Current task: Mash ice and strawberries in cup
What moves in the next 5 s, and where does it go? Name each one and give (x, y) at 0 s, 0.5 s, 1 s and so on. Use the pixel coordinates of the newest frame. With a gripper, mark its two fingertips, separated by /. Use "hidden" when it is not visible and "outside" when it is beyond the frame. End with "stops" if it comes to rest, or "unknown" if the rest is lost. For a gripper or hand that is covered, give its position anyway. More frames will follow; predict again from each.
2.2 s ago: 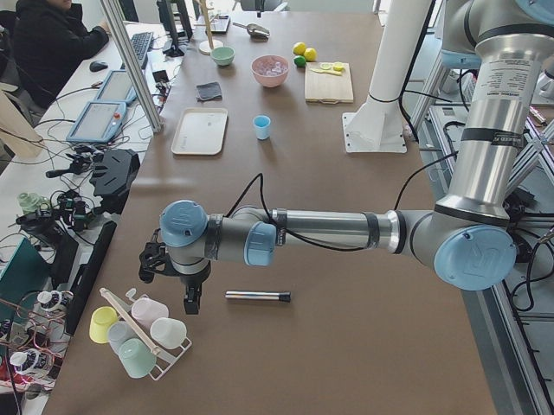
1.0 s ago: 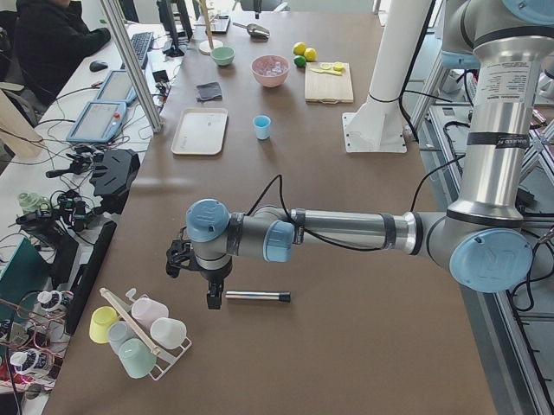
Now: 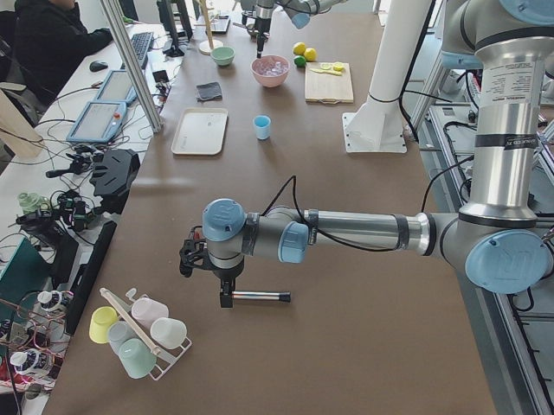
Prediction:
clear ice cube: (277, 69) (277, 69) (277, 69) (277, 69) (277, 69) (273, 70) (268, 71) (263, 72) (262, 91) (261, 104) (260, 115)
robot's right gripper: (256, 57)/(256, 50) (265, 67)/(265, 59) (273, 72)/(272, 66) (273, 68)/(272, 63) (274, 71)/(273, 65) (275, 71)/(274, 67) (272, 70)/(271, 66) (260, 71)/(260, 67) (258, 90)/(258, 87) (257, 110)/(258, 107) (257, 116)/(258, 113)

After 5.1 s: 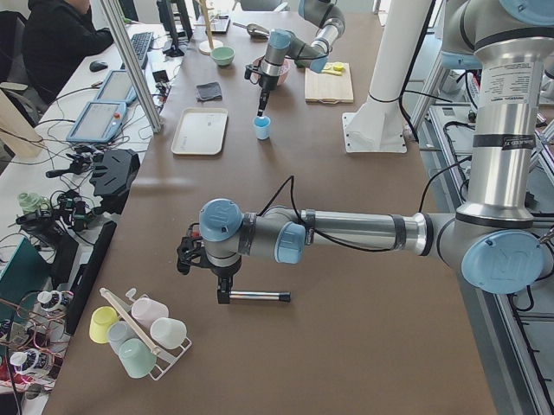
clear ice cube: hidden hidden hidden (279, 67) (279, 67) (279, 67) (279, 67) (279, 67) (275, 67) (271, 80) (267, 98)
robot's right gripper: (257, 116)/(258, 113) (260, 114)/(260, 106) (263, 85)/(261, 77) (267, 61)/(264, 51) (270, 64)/(267, 54) (273, 68)/(270, 58) (275, 68)/(273, 61) (276, 68)/(275, 64) (275, 68)/(273, 64) (265, 81)/(264, 77) (261, 109)/(262, 105)

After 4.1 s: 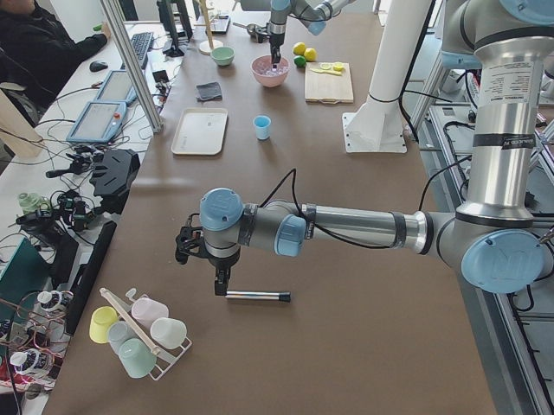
clear ice cube: (274, 67) (270, 84) (266, 101) (261, 118) hidden hidden hidden hidden hidden hidden hidden
robot's right gripper: (273, 68)/(271, 65) (264, 87)/(263, 83) (260, 113)/(260, 109) (259, 119)/(260, 114) (265, 102)/(265, 92) (267, 78)/(266, 66) (269, 73)/(267, 61) (268, 73)/(267, 60) (266, 72)/(265, 61) (267, 75)/(266, 64) (268, 77)/(266, 67)

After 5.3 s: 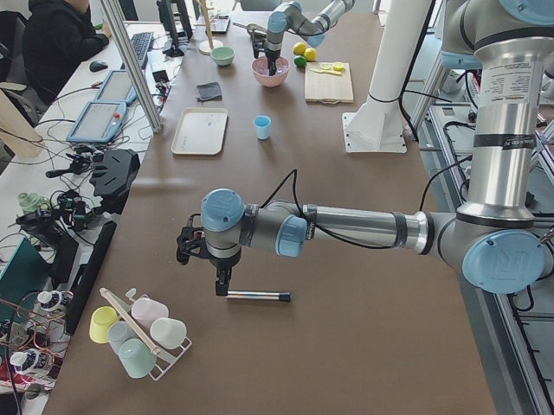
clear ice cube: (272, 73) (269, 73) (266, 76) (262, 86) (264, 105) hidden hidden hidden hidden hidden hidden
robot's left gripper: (224, 289)/(228, 259) (224, 290)/(229, 259) (224, 290)/(228, 259) (224, 290)/(228, 259) (223, 291)/(227, 260) (223, 291)/(227, 260) (223, 291)/(227, 260) (223, 291)/(227, 260) (215, 280)/(220, 250) (203, 243)/(209, 217) (188, 216)/(196, 194)
robot's right gripper: (269, 77)/(267, 68) (268, 75)/(267, 72) (264, 72)/(263, 69) (261, 85)/(261, 82) (264, 108)/(264, 105) (262, 111)/(262, 108) (257, 118)/(257, 115) (257, 120)/(257, 114) (259, 102)/(259, 91) (242, 64)/(242, 55) (236, 29)/(236, 20)

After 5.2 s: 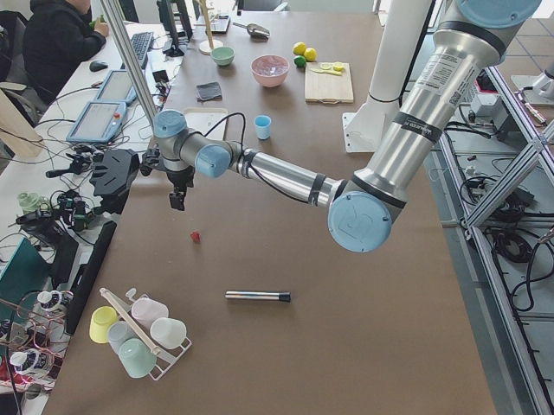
robot's left gripper: (183, 210)/(191, 188) (186, 205)/(196, 186) (189, 216)/(198, 197) (190, 227)/(198, 208) (190, 233)/(199, 214) (191, 240)/(199, 221) (191, 239)/(200, 220) (191, 238)/(200, 219) (192, 242)/(200, 224) (194, 243)/(201, 228) (196, 238)/(199, 232)
robot's right gripper: (238, 16)/(237, 6) (259, 3)/outside (275, 4)/outside (279, 5)/outside (279, 1)/outside stops

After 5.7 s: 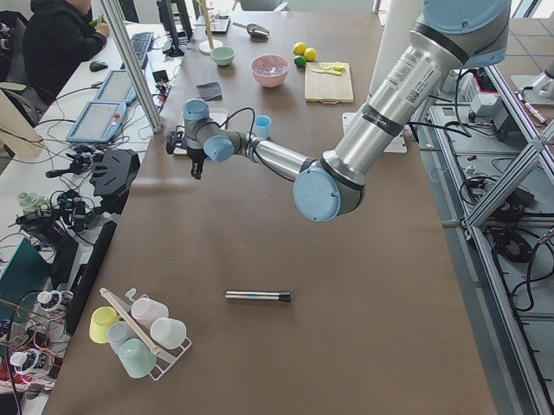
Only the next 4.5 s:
robot's left gripper: (198, 179)/(200, 173) (232, 139)/(232, 133) (257, 120)/(257, 114) (265, 119)/(265, 114) (264, 127)/(263, 110) (243, 176)/(243, 157) (223, 250)/(226, 228) (230, 299)/(232, 273) (244, 308)/(245, 282) (249, 305)/(251, 283)

